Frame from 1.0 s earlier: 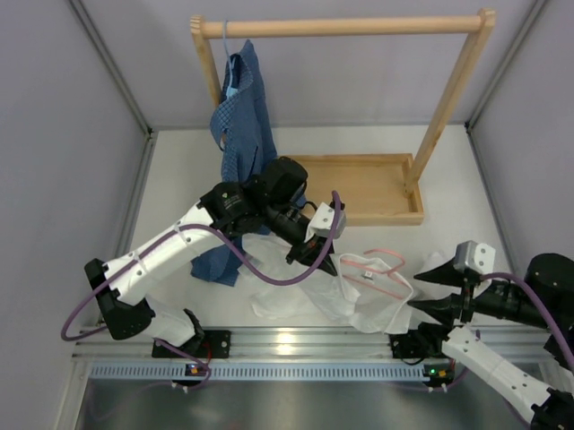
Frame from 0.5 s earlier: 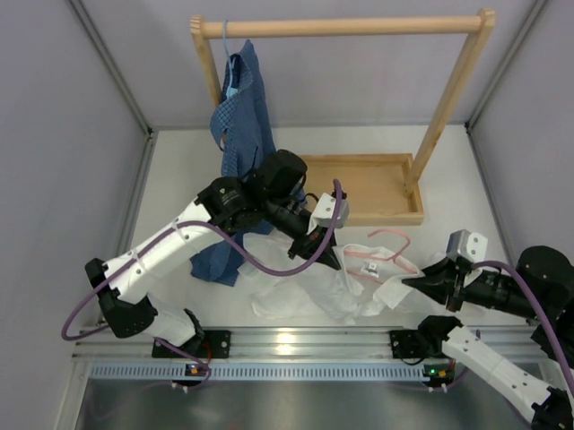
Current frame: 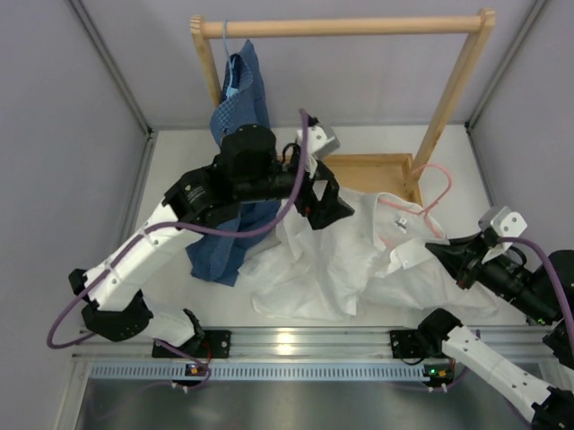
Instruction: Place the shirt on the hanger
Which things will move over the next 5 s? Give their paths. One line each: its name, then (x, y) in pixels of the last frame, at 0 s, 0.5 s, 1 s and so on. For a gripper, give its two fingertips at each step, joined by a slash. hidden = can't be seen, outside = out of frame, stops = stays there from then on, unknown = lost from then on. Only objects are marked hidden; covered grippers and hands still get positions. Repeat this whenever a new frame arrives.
white shirt: (352, 260) (403, 169) (393, 162) (379, 165) (382, 160) (386, 163) stops
pink hanger: (413, 221) (477, 91) (425, 96) (402, 82) (410, 70) (420, 77) stops
robot's left gripper: (334, 177)/(353, 210) (254, 194)/(278, 223) (237, 229)/(264, 251) (207, 211)/(242, 221) (168, 213)/(205, 213) (155, 218)/(193, 209) (160, 214)/(199, 208) (156, 215)/(194, 210) (154, 218)/(190, 211) (157, 224)/(193, 219) (160, 223)/(195, 219)
robot's right gripper: (427, 241)/(428, 240) (477, 125)/(479, 124) (426, 142)/(428, 142) (408, 114)/(409, 113) (412, 99)/(414, 99) (420, 116)/(432, 116) (418, 170)/(461, 167) (439, 224)/(482, 224) (447, 230)/(492, 232) stops

